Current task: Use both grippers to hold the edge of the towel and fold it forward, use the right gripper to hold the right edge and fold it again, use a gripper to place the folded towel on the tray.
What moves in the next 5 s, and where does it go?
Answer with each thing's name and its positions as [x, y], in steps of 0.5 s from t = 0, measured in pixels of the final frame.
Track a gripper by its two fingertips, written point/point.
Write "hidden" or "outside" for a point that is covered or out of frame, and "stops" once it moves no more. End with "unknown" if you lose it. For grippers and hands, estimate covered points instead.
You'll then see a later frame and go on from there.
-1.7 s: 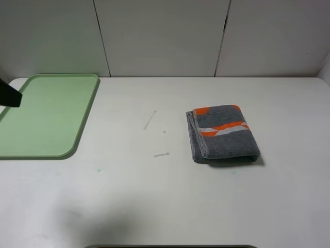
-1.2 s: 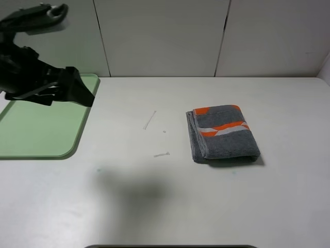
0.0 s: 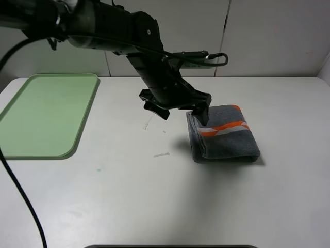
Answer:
folded gray towel with orange and white stripes: [223, 133] [223, 133] [223, 133] [223, 133] [223, 133] [222, 133] [211, 135] [196, 136] [177, 130] [152, 121] [130, 108]
left gripper: [205, 125]/[166, 119] [209, 129]/[172, 124] [213, 132]/[177, 129] [216, 135]/[182, 132] [207, 136]/[191, 135] [202, 136]/[195, 136] [192, 133]/[187, 132] [180, 127]/[175, 126] [167, 115]/[162, 113] [147, 103]/[143, 101] [129, 90]/[125, 88]

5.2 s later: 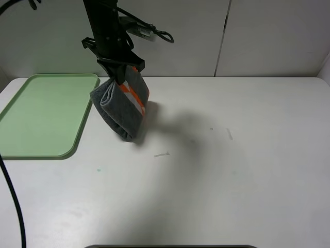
folded gray towel with orange and white stripes: [121, 103] [94, 103] [68, 102] [45, 102] [42, 107] [40, 113] [39, 116] stops
left gripper: [121, 84]/[117, 83] [92, 84]/[88, 83] [65, 83]/[60, 82] [41, 85]/[37, 84] [41, 85]/[22, 84] [41, 86]/[7, 84] [35, 78]/[0, 76] [17, 72]/[0, 71] [0, 73]/[0, 72] outside outside

